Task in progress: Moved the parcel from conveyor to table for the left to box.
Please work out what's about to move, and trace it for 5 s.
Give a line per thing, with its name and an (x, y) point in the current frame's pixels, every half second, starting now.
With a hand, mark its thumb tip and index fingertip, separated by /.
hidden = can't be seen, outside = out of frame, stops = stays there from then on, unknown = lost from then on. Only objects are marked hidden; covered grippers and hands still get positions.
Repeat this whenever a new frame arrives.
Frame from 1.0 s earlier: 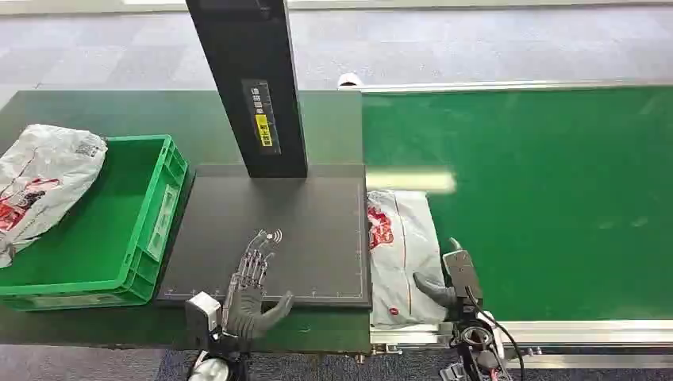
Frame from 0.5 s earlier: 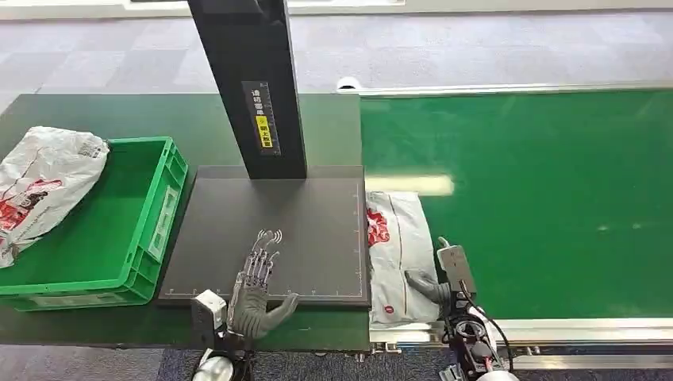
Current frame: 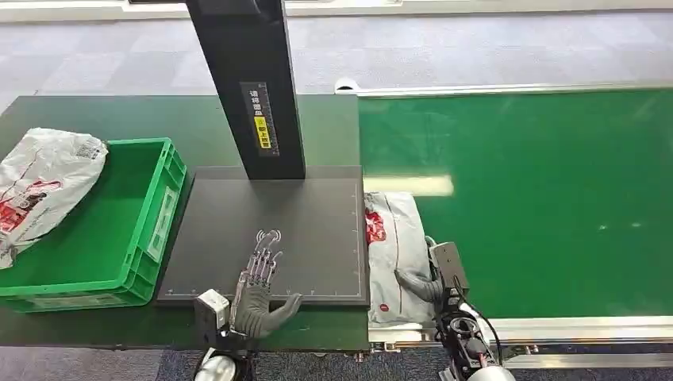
white plastic parcel with red print: (399, 258) (394, 255) (397, 254) (400, 253) (418, 239) (459, 211) (453, 188) (415, 199) (369, 219) (334, 230) (316, 228)
left robot hand: (300, 296)/(276, 233) (305, 294)/(280, 229) (304, 293)/(279, 229) (301, 293)/(275, 230) (296, 294)/(270, 232) (283, 293)/(253, 230) (244, 282)/(201, 219) (244, 274)/(200, 207) (255, 266)/(212, 196) (264, 261)/(221, 188) (268, 260)/(226, 188)
right robot hand: (396, 272)/(427, 238) (391, 264)/(409, 248) (393, 261)/(411, 248) (397, 257)/(415, 246) (419, 241)/(439, 232) (462, 223)/(486, 215) (463, 207)/(490, 196) (428, 209)/(452, 198) (382, 216)/(403, 204) (346, 226)/(366, 205) (323, 240)/(346, 198)

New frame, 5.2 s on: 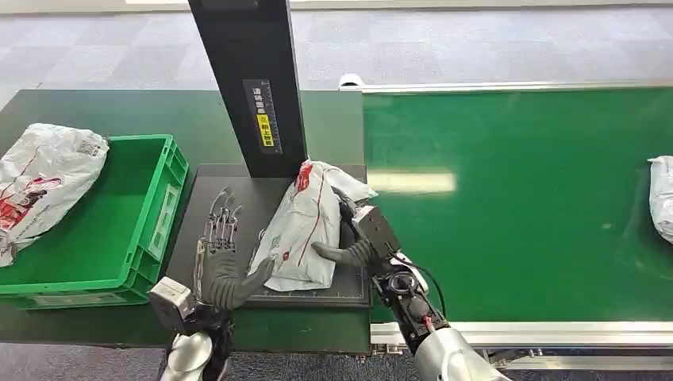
white plastic parcel with red print: (308, 227) (308, 227) (309, 226) (316, 229) (325, 232) (333, 236) (227, 213) (65, 157) (14, 147) (44, 160) (65, 163)
white plastic parcel with red print: (664, 198) (659, 200) (656, 203) (652, 205) (649, 208) (646, 211) (641, 213) (638, 215) (634, 216) (631, 218) (627, 220)
left robot hand: (270, 260)/(228, 188) (266, 268)/(225, 197) (294, 268)/(258, 196) (303, 263)/(276, 203) (304, 257)/(287, 212) (306, 251)/(298, 221) (191, 215)/(170, 193) (55, 166)/(23, 143) (32, 159)/(7, 122) (37, 163)/(14, 125) (48, 163)/(25, 126)
right robot hand: (313, 245)/(339, 195) (328, 249)/(350, 189) (354, 242)/(385, 172) (381, 240)/(421, 171) (407, 240)/(455, 173) (433, 240)/(490, 176) (455, 256)/(512, 197) (475, 267)/(532, 212) (482, 267)/(539, 215) (485, 267)/(542, 217) (487, 268)/(545, 219)

